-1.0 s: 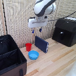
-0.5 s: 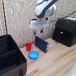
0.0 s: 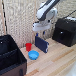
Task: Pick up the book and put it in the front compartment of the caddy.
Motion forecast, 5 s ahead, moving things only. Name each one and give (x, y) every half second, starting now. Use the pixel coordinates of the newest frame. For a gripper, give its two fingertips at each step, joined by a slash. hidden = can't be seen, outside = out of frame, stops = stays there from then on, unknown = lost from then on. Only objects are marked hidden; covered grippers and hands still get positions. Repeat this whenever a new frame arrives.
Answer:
dark blue book: (41, 44) (41, 44) (41, 44) (41, 44) (41, 44) (41, 45) (41, 40) (41, 34) (43, 28) (42, 25) (40, 23)
gripper: (44, 34)/(38, 35) (45, 37)/(39, 39) (44, 39)/(39, 41) (43, 42)/(39, 43) (43, 42)/(39, 43) (42, 42)/(40, 43) (41, 38)/(40, 39) (42, 31)/(40, 31) (44, 26)/(42, 26) (45, 21)/(43, 21) (42, 21)/(41, 21)

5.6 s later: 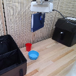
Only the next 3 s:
dark blue book: (38, 22) (36, 22) (31, 26) (26, 30) (20, 37) (13, 40) (7, 45)
gripper: (40, 20)/(38, 19) (38, 20)/(37, 19) (35, 21)/(33, 21) (29, 27)/(28, 26) (24, 32)/(22, 32) (18, 33)/(16, 33) (9, 40)/(8, 39)

